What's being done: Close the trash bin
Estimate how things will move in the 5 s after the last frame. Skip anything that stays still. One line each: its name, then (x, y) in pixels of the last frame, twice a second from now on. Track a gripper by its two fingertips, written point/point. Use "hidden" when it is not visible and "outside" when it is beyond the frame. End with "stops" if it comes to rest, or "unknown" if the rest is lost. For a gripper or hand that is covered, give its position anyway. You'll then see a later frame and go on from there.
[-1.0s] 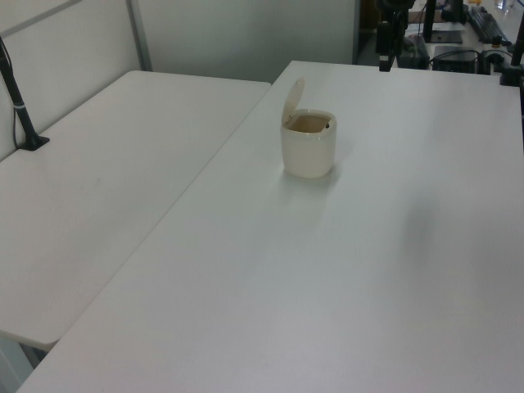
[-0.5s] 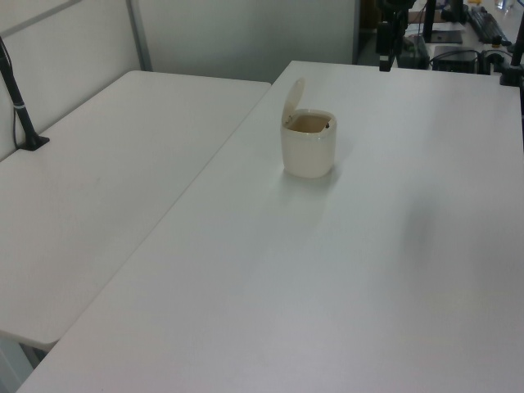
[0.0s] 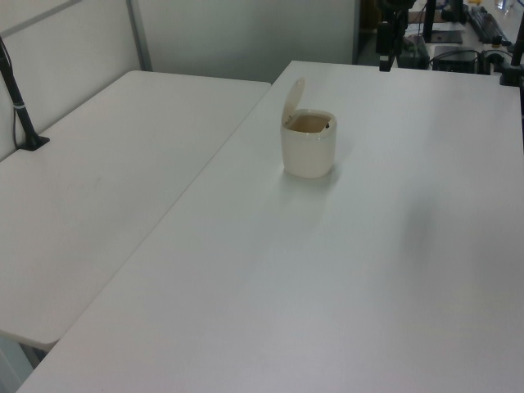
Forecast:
cream trash bin lid: (293, 101) (293, 101) (293, 101) (293, 101) (293, 101) (293, 101) (293, 101) (297, 103) (304, 112) (307, 120) (308, 122)
gripper: (396, 54)/(385, 70) (393, 62)/(387, 72) (390, 69)/(390, 69) (360, 70)/(360, 70) (318, 66)/(318, 67) (292, 65)/(291, 65) (287, 72)/(287, 72) (298, 87)/(298, 88) (313, 100)/(313, 100) (317, 121)/(317, 121) (319, 121)/(319, 121)

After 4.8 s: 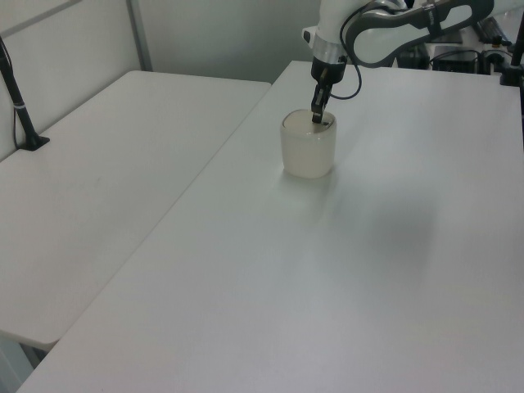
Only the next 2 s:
gripper: (316, 121)/(316, 121) (329, 114)/(329, 114) (346, 95)/(346, 95) (367, 84)/(367, 85) (389, 76)/(384, 85)

